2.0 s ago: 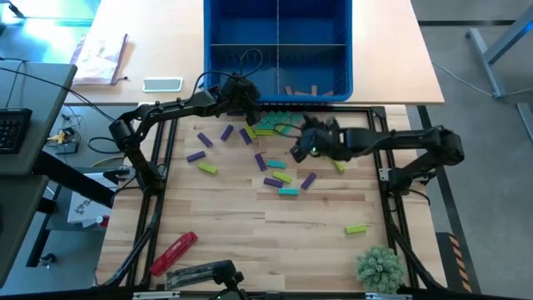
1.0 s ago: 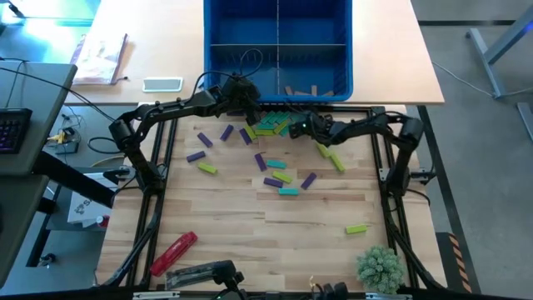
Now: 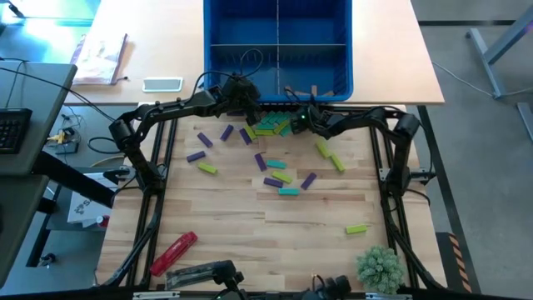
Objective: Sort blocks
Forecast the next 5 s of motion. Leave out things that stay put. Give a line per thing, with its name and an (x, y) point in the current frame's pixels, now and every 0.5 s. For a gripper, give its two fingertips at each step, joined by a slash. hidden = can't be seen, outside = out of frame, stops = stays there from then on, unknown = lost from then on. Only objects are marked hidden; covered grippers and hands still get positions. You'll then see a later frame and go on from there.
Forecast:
tan wooden block: (301, 142) hidden hidden hidden hidden (310, 81) (309, 81) stops
robot's right gripper: (302, 122)/(311, 119) (295, 134)/(301, 125) (288, 153)/(289, 143) (292, 160)/(292, 153) (292, 127)/(293, 123) (308, 77)/(312, 75) (303, 79)/(313, 73) (284, 141)/(290, 129) (289, 161)/(297, 149) (288, 164)/(296, 152) (288, 165)/(295, 153)

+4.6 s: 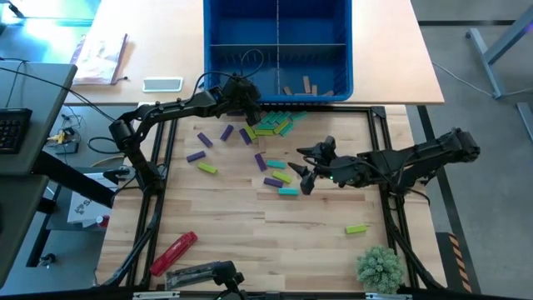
tan wooden block: (274, 153) (274, 153) (274, 153) hidden hidden hidden (268, 160) (268, 160) (272, 150) (279, 133) (286, 117)
purple block: (261, 162) (261, 162) (261, 162) (261, 162) hidden hidden (248, 164) stops
teal block: (277, 164) (277, 164) (277, 164) hidden hidden hidden (293, 165) hidden hidden hidden (293, 165)
robot's right gripper: (288, 163)/(296, 152) (287, 168)/(294, 155) (271, 191)/(275, 178) (257, 154)/(267, 147) (256, 146)/(266, 142) (261, 146)/(263, 145) (272, 120)/(272, 120) (268, 153)/(270, 150) (263, 162)/(266, 156) (266, 161)/(267, 158) (284, 128)/(286, 124)

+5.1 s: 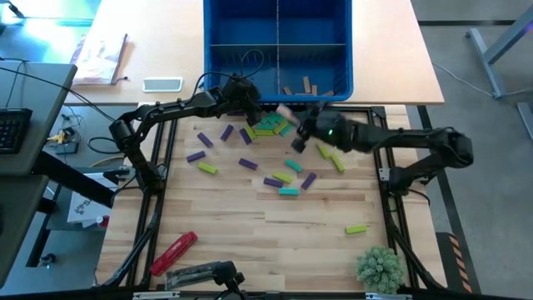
tan wooden block: (287, 113) (312, 82) (304, 85) (296, 92) stops
robot's right gripper: (290, 118)/(293, 114) (314, 79)/(318, 78) (310, 81)/(319, 76) (282, 115)/(289, 106) (273, 136)/(279, 126) (283, 167)/(288, 158) (283, 156)/(289, 149) (279, 151)/(284, 143) (277, 149)/(283, 141) (268, 143)/(273, 135) (267, 142)/(272, 133)

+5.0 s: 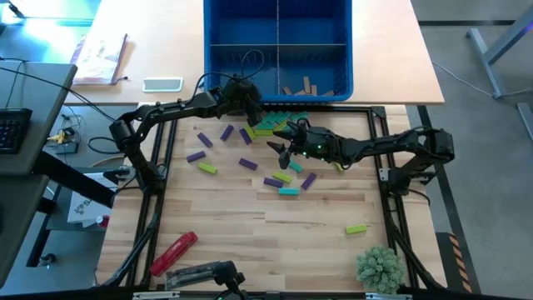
robot's left gripper: (257, 95)/(261, 103) (257, 95)/(261, 103) (257, 95)/(261, 103) (257, 95)/(261, 103) (246, 96)/(251, 103) (242, 93)/(248, 101) (237, 81)/(244, 88) (232, 89)/(240, 95) (242, 86)/(248, 93) (250, 115)/(255, 124) (249, 143)/(254, 151)
robot's right gripper: (267, 142)/(272, 133) (265, 156)/(268, 146) (266, 164)/(270, 155) (262, 173)/(265, 164) (260, 158)/(265, 149) (274, 151)/(279, 141) (305, 114)/(311, 104) (311, 101)/(319, 94) (311, 114)/(318, 105) (289, 142)/(294, 132) (275, 165)/(280, 157)

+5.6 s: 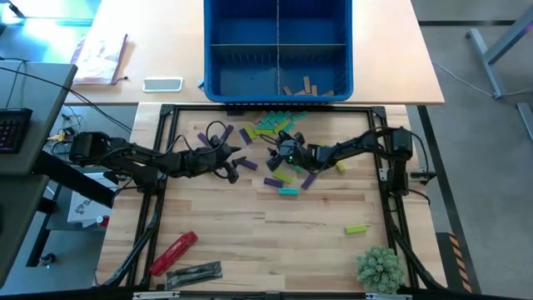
tan wooden block: (260, 118) (260, 118) (260, 118) (260, 118) (260, 118) hidden hidden hidden hidden hidden (254, 140)
teal block: (265, 127) (265, 127) (265, 127) (265, 127) (265, 127) (265, 127) (270, 130) (274, 132) stops
robot's left gripper: (243, 150)/(247, 157) (251, 141)/(252, 142) (259, 125)/(259, 125) (260, 119)/(260, 119) (259, 118)/(259, 118) (260, 117)/(260, 117) (259, 125)/(259, 125) (256, 136)/(256, 136) (256, 134)/(256, 134) (258, 96)/(260, 99) (254, 62)/(257, 70)
robot's right gripper: (268, 149)/(275, 143) (262, 154)/(268, 146) (271, 161)/(277, 151) (273, 167)/(279, 157) (272, 164)/(279, 154) (272, 164)/(278, 154) (272, 164)/(278, 154) (274, 165)/(281, 154) (283, 156)/(290, 146) (289, 128)/(295, 118) (285, 135)/(291, 125)

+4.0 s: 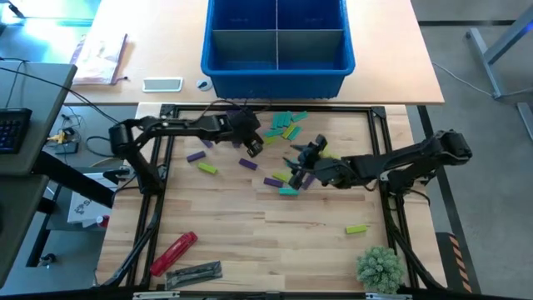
robot's left gripper: (256, 134)/(256, 134) (258, 96)/(260, 99) (254, 62)/(257, 70) (259, 68)/(261, 76) (269, 64)/(272, 74) (264, 57)/(268, 66) (259, 69)/(262, 78) (255, 80)/(258, 88) (258, 87)/(259, 95) (260, 90)/(262, 98) (260, 91)/(262, 99)
robot's right gripper: (283, 156)/(290, 146) (289, 128)/(295, 118) (285, 135)/(291, 125) (284, 143)/(289, 134) (283, 143)/(288, 133) (283, 143)/(288, 133) (283, 144)/(287, 134) (284, 146)/(289, 136) (284, 146)/(288, 137) (287, 142)/(292, 132) (295, 128)/(301, 119)

